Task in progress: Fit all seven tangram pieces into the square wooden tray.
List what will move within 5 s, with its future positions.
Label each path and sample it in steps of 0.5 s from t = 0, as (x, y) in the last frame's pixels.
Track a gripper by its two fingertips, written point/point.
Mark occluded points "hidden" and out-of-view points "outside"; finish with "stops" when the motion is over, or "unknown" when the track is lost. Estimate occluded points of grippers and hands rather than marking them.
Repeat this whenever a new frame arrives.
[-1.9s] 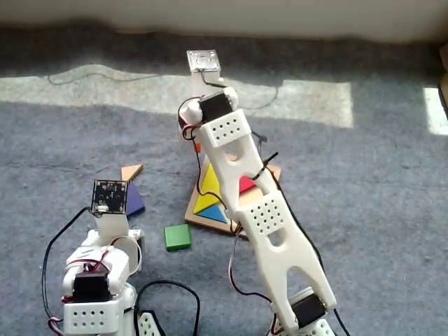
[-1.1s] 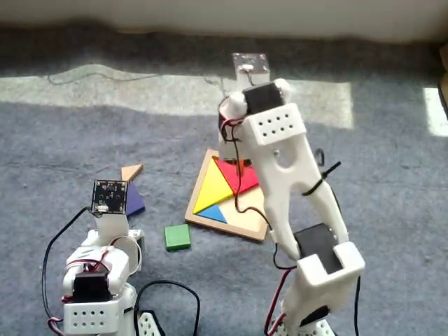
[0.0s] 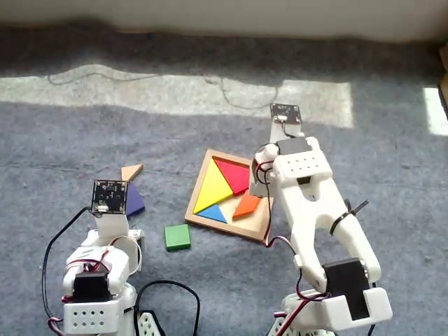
orange parallelogram piece: (248, 204) (248, 204) (250, 201) (250, 201) (257, 196) stops
green square piece: (178, 237) (178, 237) (178, 237) (178, 237) (178, 237) (178, 237) (178, 237) (178, 237) hidden hidden (143, 223)
right gripper: (260, 195)/(281, 197) (251, 196)/(268, 197) (269, 196)/(284, 196) (251, 199)/(265, 198) (265, 199)/(278, 196) (239, 211)/(256, 208) (201, 228)/(222, 224) (168, 246)/(193, 239) (159, 243)/(185, 236) (154, 239)/(179, 234) (152, 236)/(177, 230)

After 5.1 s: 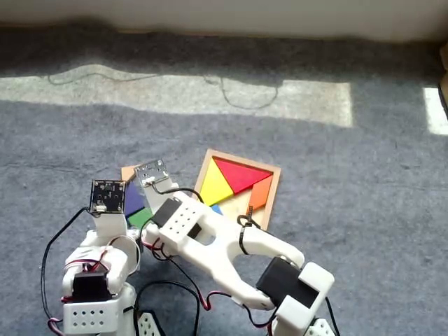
purple triangle piece: (131, 202) (131, 202) (131, 202) (131, 202) (131, 202) (131, 202) (131, 202) (131, 202) (129, 204) (120, 209) (119, 210)
left gripper: (119, 251)/(126, 251) (119, 251)/(126, 251) (119, 251)/(126, 251) (119, 251)/(126, 251) (104, 239)/(112, 240) (90, 228)/(98, 229) (96, 214)/(125, 217) (109, 202)/(147, 210) (111, 198)/(146, 201) (108, 198)/(136, 206) (105, 196)/(144, 211)
right gripper: (152, 236)/(176, 229) (170, 225)/(197, 217) (249, 213)/(265, 212) (298, 225)/(308, 228) (298, 236)/(307, 239) (298, 246)/(306, 249) (298, 248)/(306, 251) (299, 249)/(307, 251) stops

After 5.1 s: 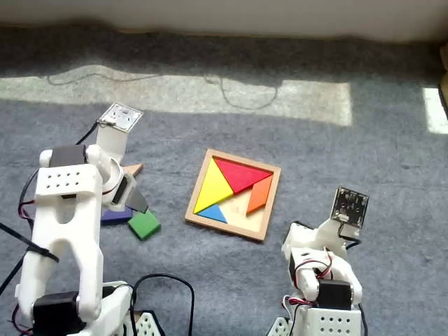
green square piece: (144, 224) (143, 222) (151, 222) stops
left gripper: (104, 195)/(146, 211) (101, 199)/(134, 217) (103, 201)/(132, 220) (106, 197)/(129, 213) (138, 202)/(157, 215) (129, 204)/(156, 210) (108, 204)/(147, 202) (105, 201)/(145, 199) (107, 202)/(145, 202) (111, 201)/(142, 204) (115, 200)/(143, 205)
right gripper: (302, 249)/(310, 251) (302, 249)/(310, 251) (302, 249)/(310, 251) (307, 249)/(316, 252) (316, 247)/(324, 251) stops

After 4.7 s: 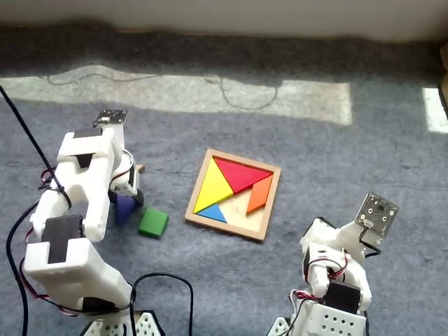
purple triangle piece: (125, 207) (125, 215) (125, 216) (127, 215) (128, 214) (129, 213) (127, 201) hidden hidden hidden (246, 221)
left gripper: (112, 201)/(141, 204) (118, 200)/(145, 205) (110, 198)/(145, 215) (111, 205)/(138, 226) (113, 209)/(134, 232) (116, 210)/(134, 233) (115, 204)/(134, 226) (160, 210)/(176, 232) (215, 211)/(225, 232) (241, 213)/(247, 235) (241, 212)/(256, 244)
right gripper: (318, 246)/(326, 251) (318, 246)/(326, 251) (318, 246)/(326, 251) (318, 246)/(326, 251) (318, 246)/(326, 251) (318, 246)/(326, 251) (318, 246)/(326, 251) (330, 244)/(337, 249) stops

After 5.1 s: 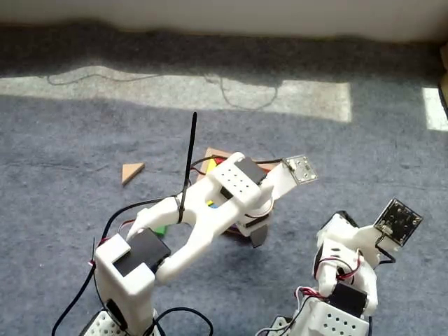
left gripper: (241, 212)/(257, 246) (234, 206)/(254, 236) (232, 203)/(252, 230) (231, 201)/(251, 224) (230, 200)/(250, 219) (194, 179)/(226, 192) (147, 166)/(187, 172) (119, 183)/(155, 190) (126, 208)/(161, 219) (135, 217)/(172, 230) (138, 218)/(169, 228)

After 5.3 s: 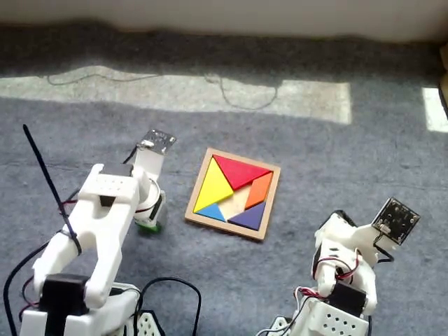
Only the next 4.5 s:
green square piece: (150, 219) (180, 215) (209, 210) (233, 206) stops
left gripper: (137, 217)/(162, 224) (168, 209)/(190, 219) (198, 202)/(218, 213) (223, 196)/(241, 210) (219, 195)/(237, 209) (186, 178)/(209, 190) (126, 153)/(161, 164) (117, 155)/(148, 172) (117, 162)/(144, 181) (118, 165)/(138, 180)

